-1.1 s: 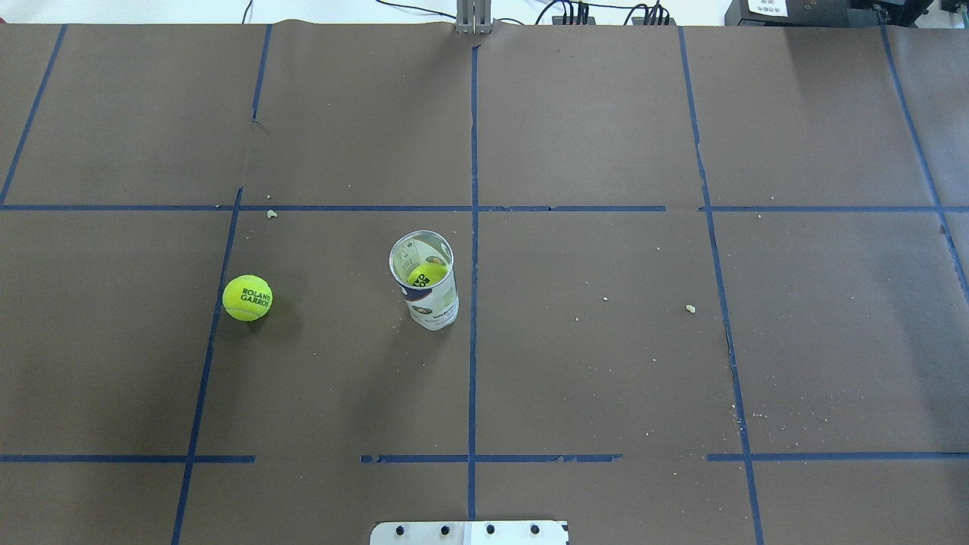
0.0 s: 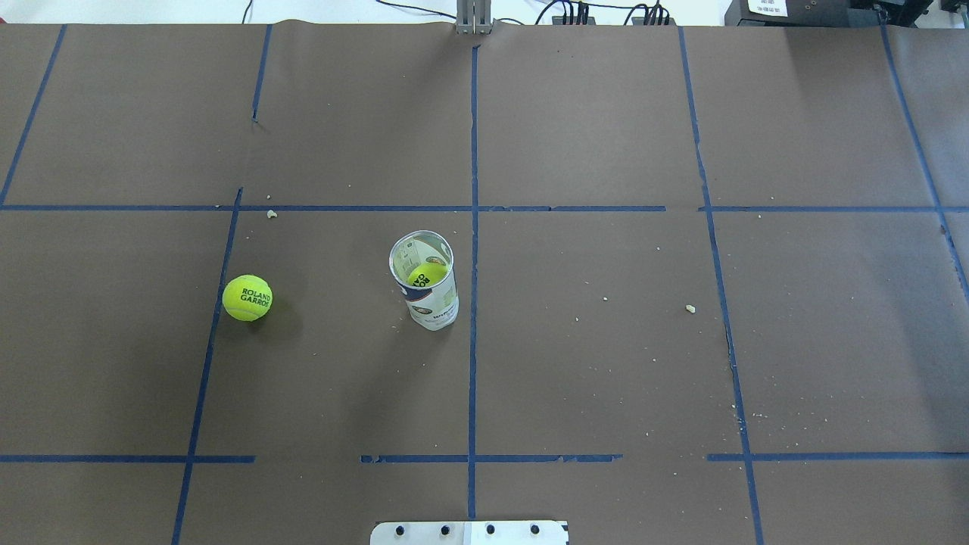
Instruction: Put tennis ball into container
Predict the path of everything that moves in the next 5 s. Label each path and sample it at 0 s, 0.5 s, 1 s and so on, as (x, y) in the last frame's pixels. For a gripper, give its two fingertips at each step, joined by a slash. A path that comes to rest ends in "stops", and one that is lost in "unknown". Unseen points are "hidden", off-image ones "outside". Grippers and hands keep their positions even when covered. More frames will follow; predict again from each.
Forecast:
yellow tennis ball: (247, 298) (247, 298) (247, 298) (247, 298) (247, 298) (247, 298) (247, 298) (248, 297) (252, 284) (259, 252) (315, 227)
robot's left gripper: outside outside outside/(29, 170) (110, 233)/(171, 231) (178, 275)/(238, 268) (212, 288)/(269, 278) (220, 300)/(276, 292) (233, 307)/(273, 301) (239, 299)/(278, 293) (244, 262)/(291, 253) (306, 240)/(355, 223)

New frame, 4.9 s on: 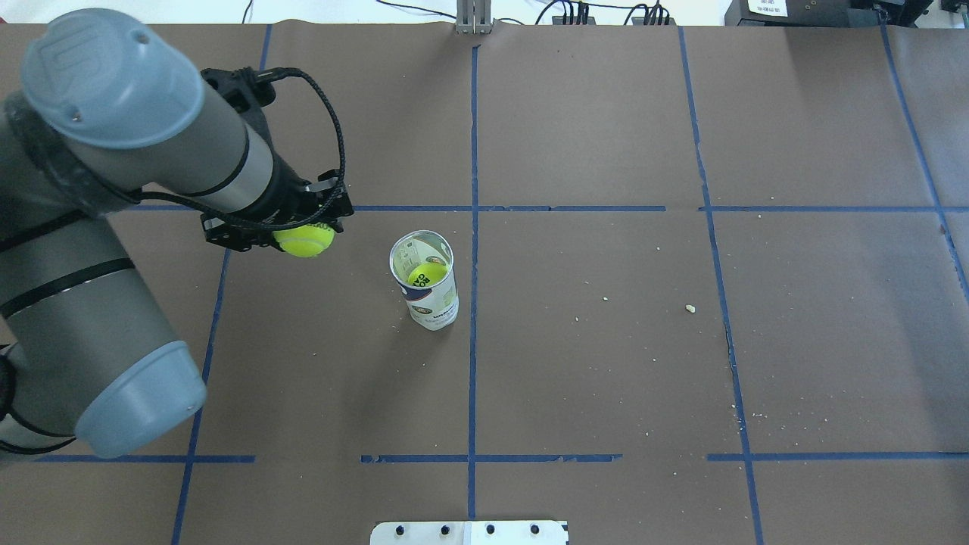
yellow tennis ball: (304, 229) (386, 219) (418, 243) (422, 266) stops
robot's left gripper: (296, 242)/(345, 225) (372, 235)/(419, 216) (395, 258)/(441, 238) (383, 264)/(451, 235) (349, 257)/(421, 233) (227, 188)/(302, 184) (43, 130)/(114, 142) outside outside outside outside

